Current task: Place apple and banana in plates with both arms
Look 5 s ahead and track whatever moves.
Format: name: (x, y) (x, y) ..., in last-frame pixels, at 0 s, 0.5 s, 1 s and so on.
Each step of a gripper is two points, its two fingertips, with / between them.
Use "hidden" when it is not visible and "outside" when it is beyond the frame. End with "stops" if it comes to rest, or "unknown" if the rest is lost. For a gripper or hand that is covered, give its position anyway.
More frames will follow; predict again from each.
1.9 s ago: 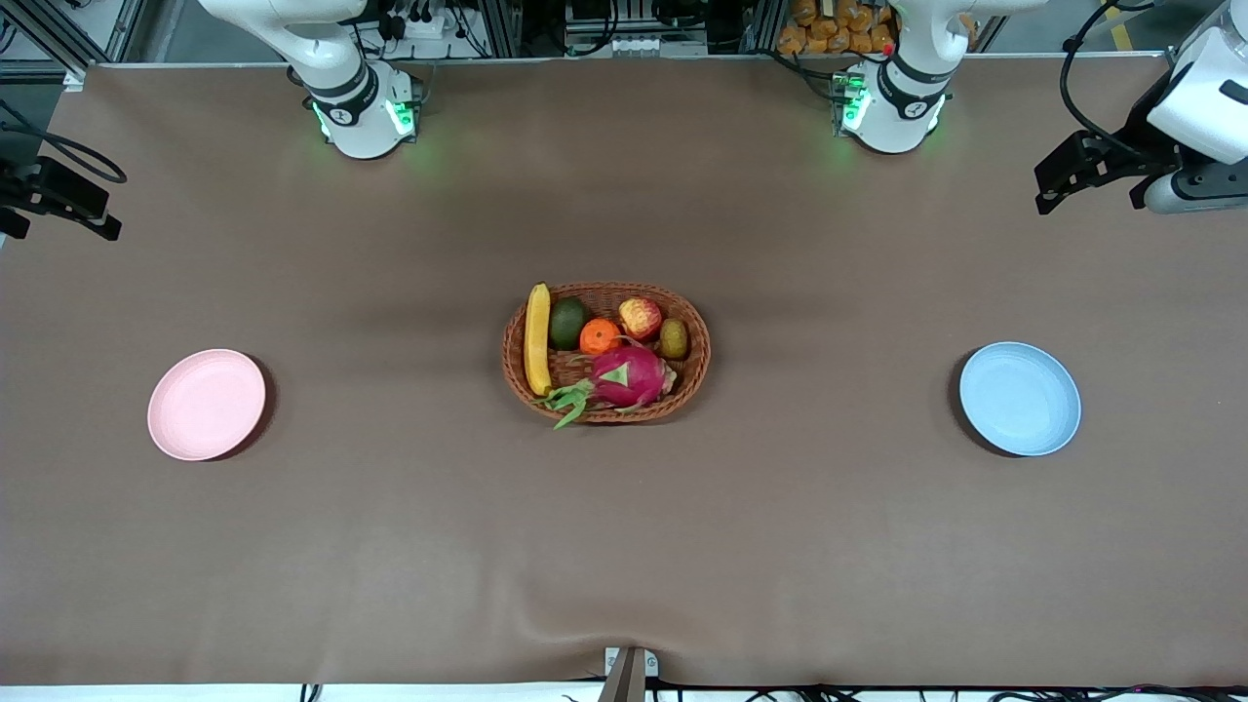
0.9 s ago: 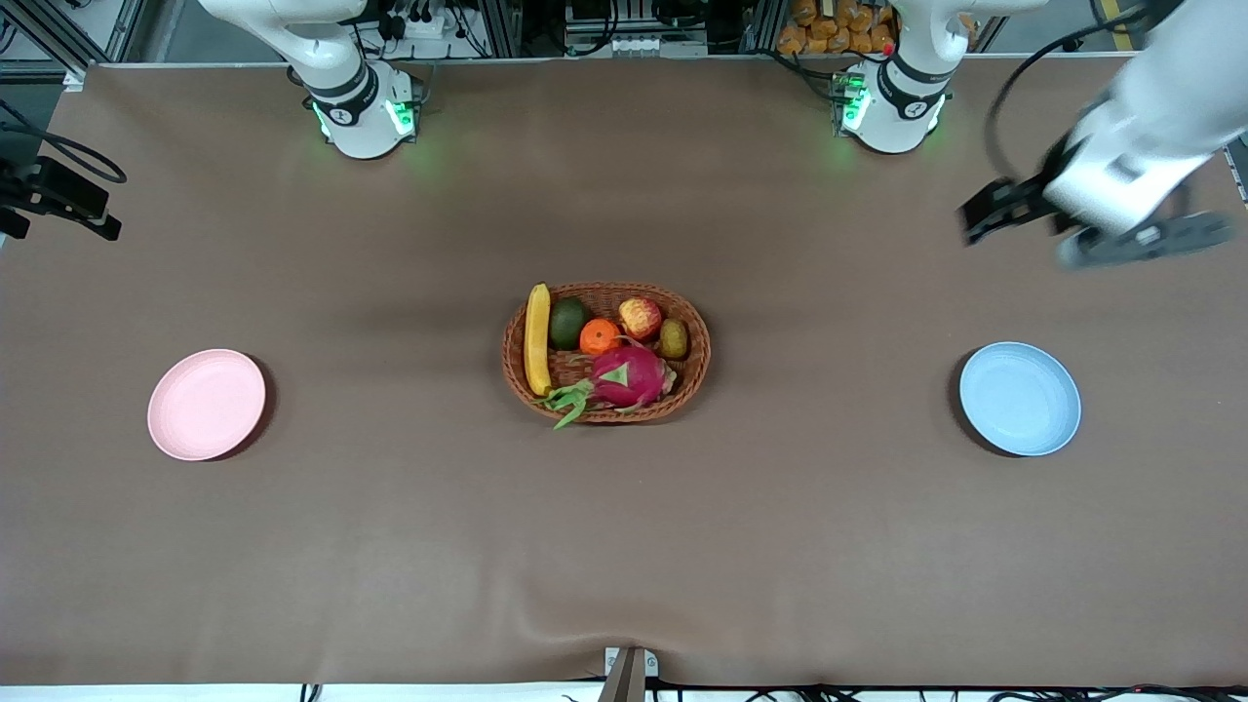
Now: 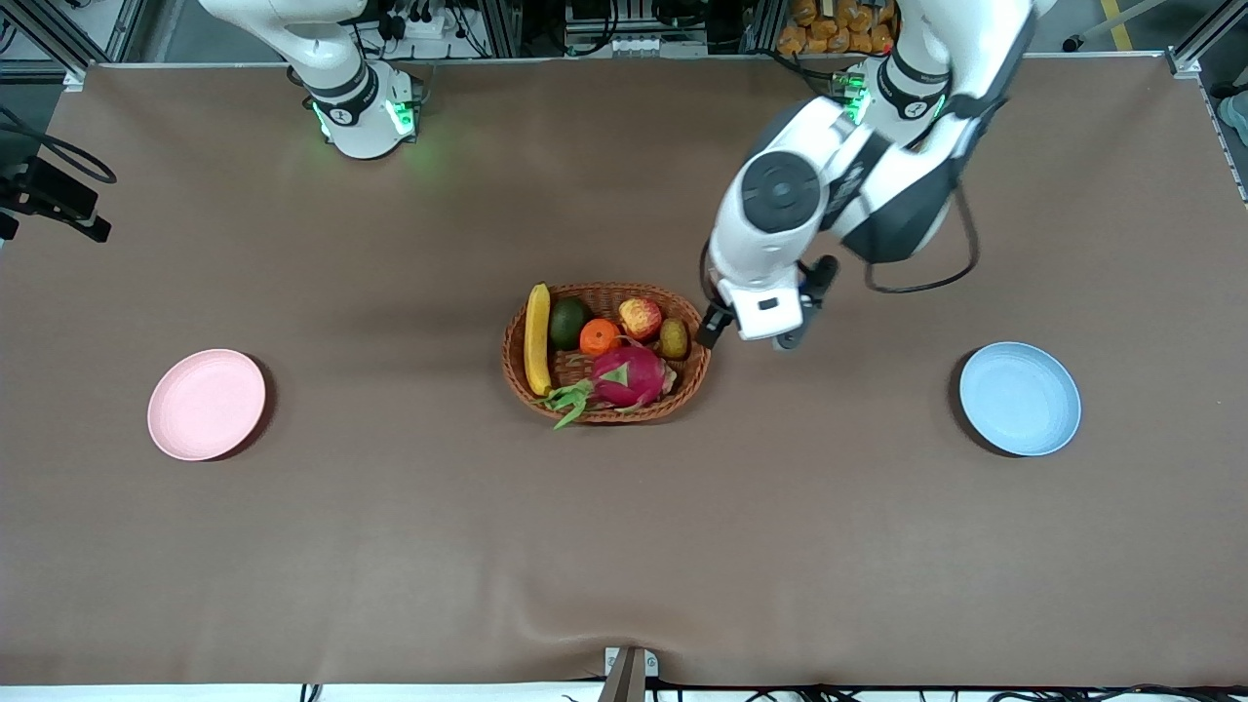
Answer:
red apple: (640, 318) (640, 318) (640, 318) (640, 318) (640, 318) (641, 312) (643, 304) (744, 320) (877, 343) (990, 357) (1014, 369)
robot's left gripper: (711, 331)/(741, 279) (660, 322)/(672, 269) (649, 332)/(659, 285) (640, 337)/(649, 294) (634, 331)/(643, 295) (634, 331)/(642, 297) (633, 322)/(642, 286) (702, 324)/(721, 286) (862, 361)/(894, 329) (987, 372)/(1025, 352) (1018, 380)/(1051, 371)
robot's right gripper: (19, 232)/(105, 234) (13, 232)/(99, 235) (13, 232)/(99, 235) (13, 232)/(99, 235) (16, 232)/(102, 235) (17, 232)/(102, 235) (15, 233)/(101, 235) (36, 250)/(119, 251) (102, 281)/(181, 278) (237, 289)/(312, 287) (396, 323)/(463, 324)

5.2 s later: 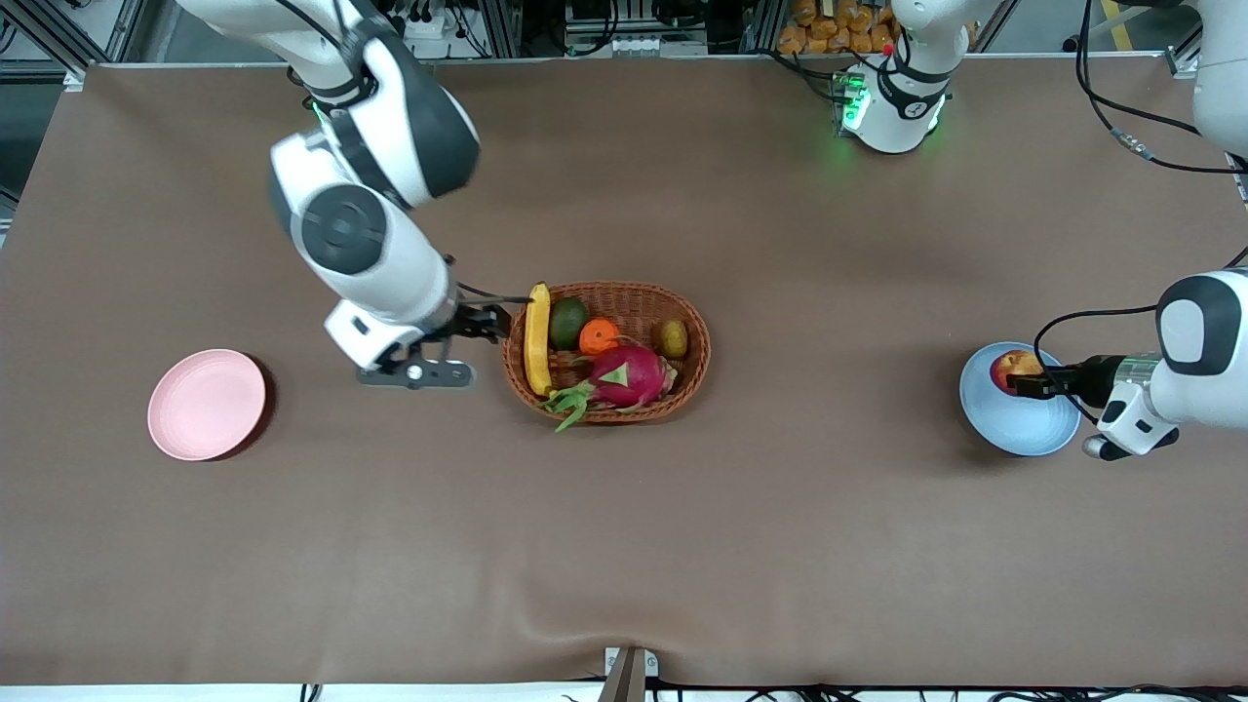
red apple: (1016, 372) (1017, 374) (1011, 394) (1007, 420) stops
robot's left gripper: (1012, 381)/(1045, 372) (1015, 380)/(1045, 373) (1029, 404)/(1073, 396) (1035, 392)/(1092, 389) (1041, 328)/(1112, 325) (1053, 294)/(1132, 290) (1045, 234)/(1128, 226) (1056, 220)/(1140, 210) (1047, 222)/(1129, 213) (1030, 239)/(1111, 230) (1033, 243)/(1114, 234)
robot's right gripper: (425, 334)/(490, 335) (467, 346)/(526, 347) (501, 344)/(550, 349) (503, 350)/(548, 356) (506, 350)/(550, 356) (510, 349)/(550, 354) (512, 344)/(548, 349) (512, 335)/(548, 341) (517, 342)/(553, 348) (525, 345)/(551, 350) (518, 341)/(540, 344)

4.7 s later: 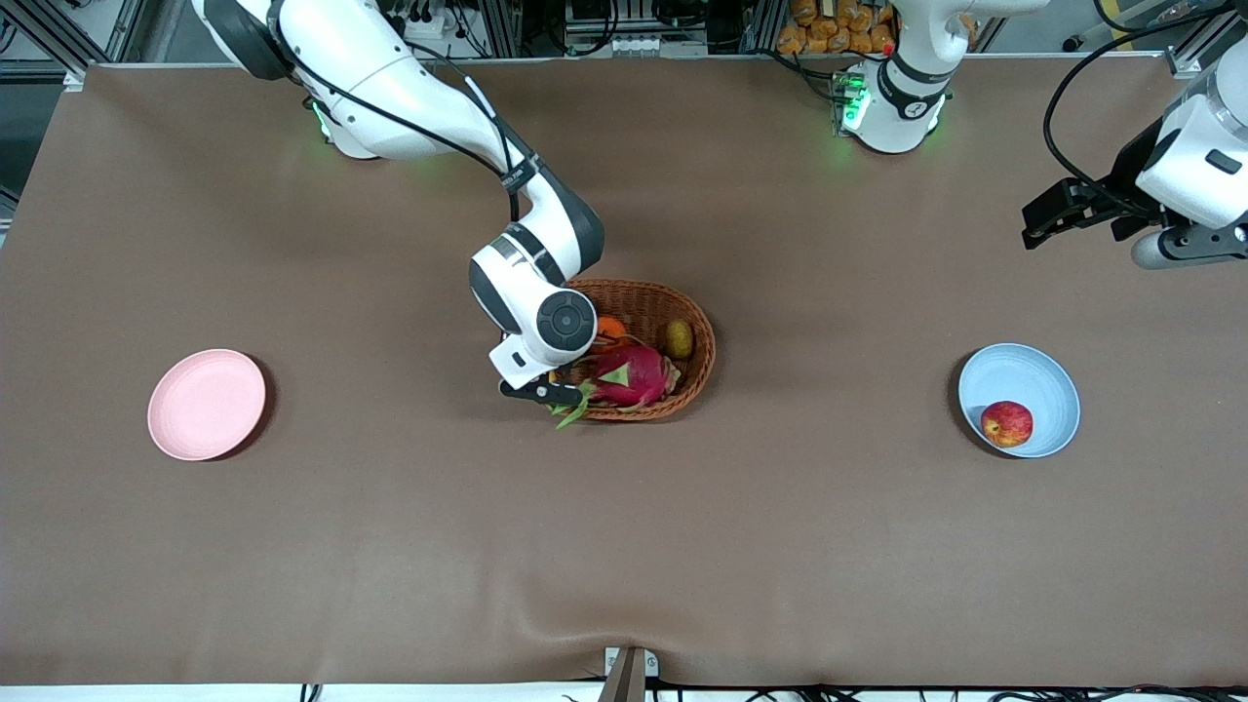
yellow banana: (550, 337) (509, 343) (468, 349) (336, 369) (230, 385) (198, 378) (204, 377) (211, 378) stops
robot's right gripper: (527, 346)/(549, 349) (511, 339)/(534, 342) (479, 340)/(504, 344) (310, 380)/(338, 382) (215, 410)/(240, 409) (181, 397)/(203, 393) (199, 395)/(219, 391) (200, 399)/(226, 393) (157, 416)/(207, 403) (103, 413)/(166, 391) (67, 377)/(139, 357)

